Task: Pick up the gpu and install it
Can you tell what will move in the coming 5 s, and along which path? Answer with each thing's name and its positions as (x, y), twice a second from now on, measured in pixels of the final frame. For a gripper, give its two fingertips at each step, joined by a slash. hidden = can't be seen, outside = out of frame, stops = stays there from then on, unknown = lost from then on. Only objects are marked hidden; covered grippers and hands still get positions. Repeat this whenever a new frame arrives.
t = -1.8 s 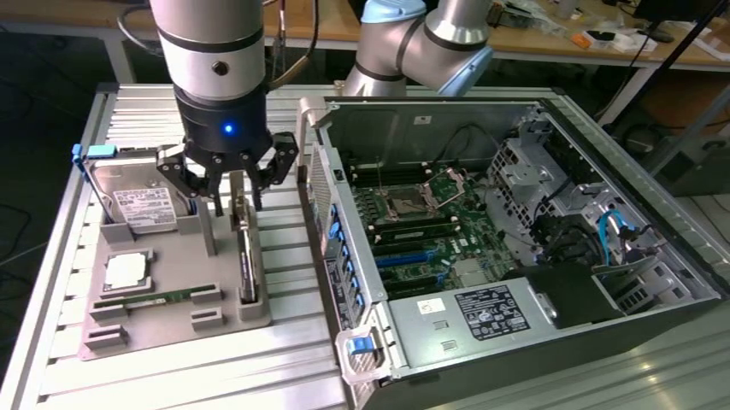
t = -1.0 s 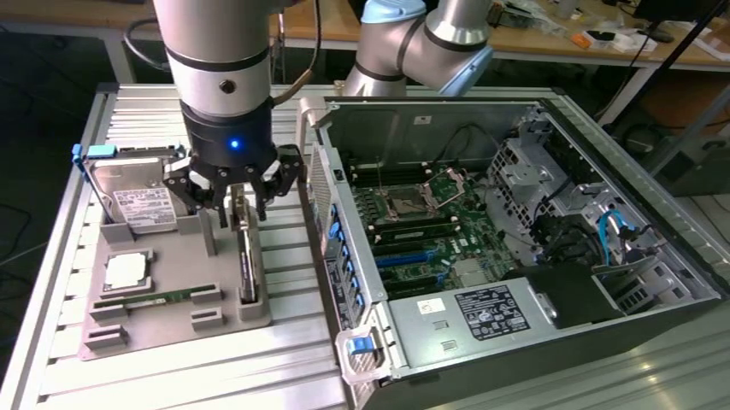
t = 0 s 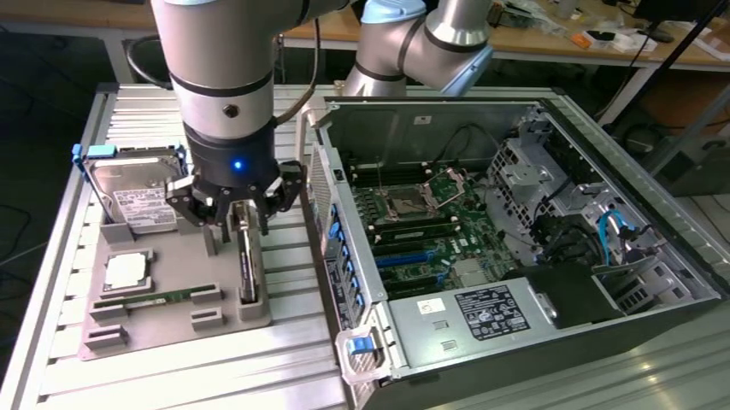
gripper: (263, 231)/(230, 237) (264, 237)/(231, 243) (264, 241)/(232, 247) (264, 245)/(232, 251) stops

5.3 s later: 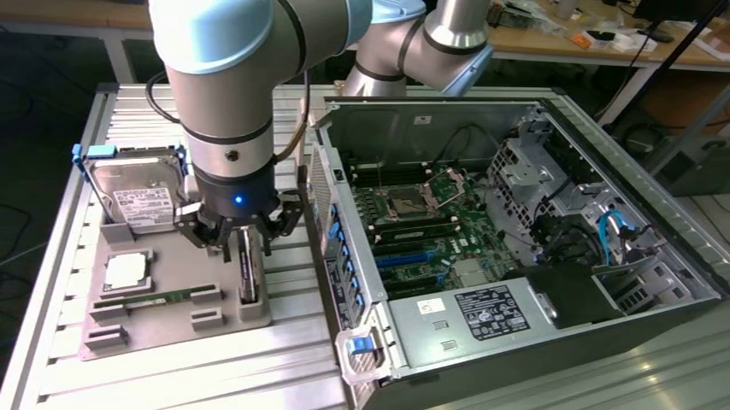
gripper: (266, 249)/(231, 254) (265, 247)/(230, 252) (263, 247)/(228, 252) (253, 249)/(239, 252) (253, 249)/(239, 251) (253, 247)/(239, 249) stops

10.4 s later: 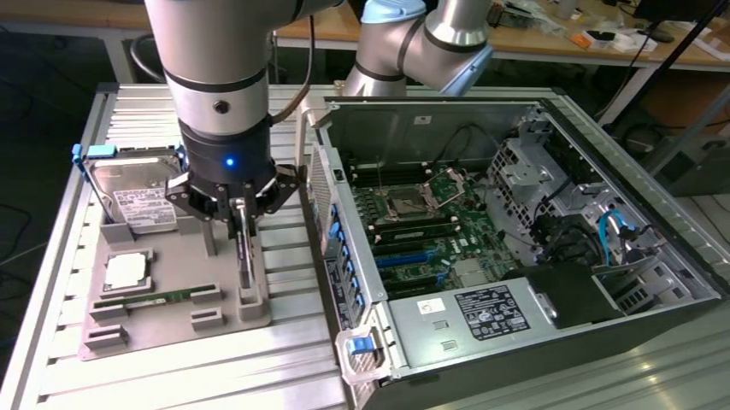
slim graphics card: (243, 247) (243, 245) (243, 243) (243, 241) (242, 240) (242, 239) (242, 238) (242, 236) (242, 232) stops
gripper: (251, 229)/(236, 231) (251, 227)/(236, 229) (250, 225)/(236, 227) (250, 224)/(236, 226) (250, 223)/(236, 225) (250, 222)/(235, 224) (250, 222)/(235, 224) (250, 219)/(235, 221) (249, 216)/(234, 218) stops

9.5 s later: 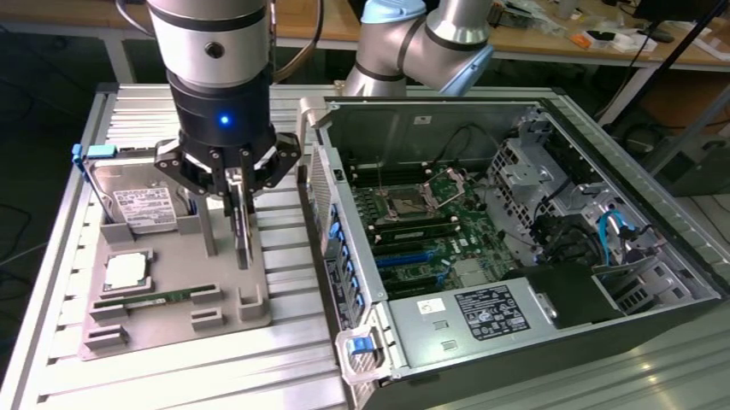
slim graphics card: (241, 222) (240, 218) (239, 213) (238, 207) (237, 193) (235, 179) (234, 164) (233, 155) (237, 155) (244, 155) (251, 154)
gripper: (249, 207)/(233, 208) (248, 202)/(232, 203) (248, 197)/(231, 198) (247, 191)/(231, 193) (246, 179)/(229, 180) (245, 167)/(227, 168) (244, 153)/(225, 154) (243, 144)/(224, 146) (246, 144)/(228, 146) (255, 144)/(236, 145) (263, 143)/(245, 145)

